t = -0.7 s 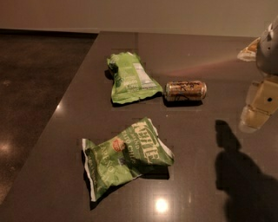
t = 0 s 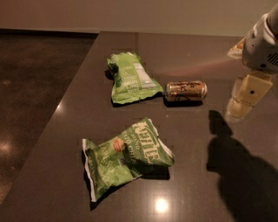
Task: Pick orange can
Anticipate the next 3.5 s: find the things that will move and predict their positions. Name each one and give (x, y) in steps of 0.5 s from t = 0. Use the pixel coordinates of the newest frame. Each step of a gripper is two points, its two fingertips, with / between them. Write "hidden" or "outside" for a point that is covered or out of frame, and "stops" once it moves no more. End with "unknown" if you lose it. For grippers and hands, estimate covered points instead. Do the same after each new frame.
orange can: (185, 91) (185, 91) (185, 91) (185, 91) (185, 89) (187, 83) (189, 70) (189, 60)
robot gripper: (232, 120)/(228, 55) (217, 116)/(215, 59) (202, 112)/(201, 63) (190, 109)/(190, 69) (188, 104)/(187, 76) (189, 96)/(187, 76) (192, 84)/(187, 62) (194, 75)/(186, 52)

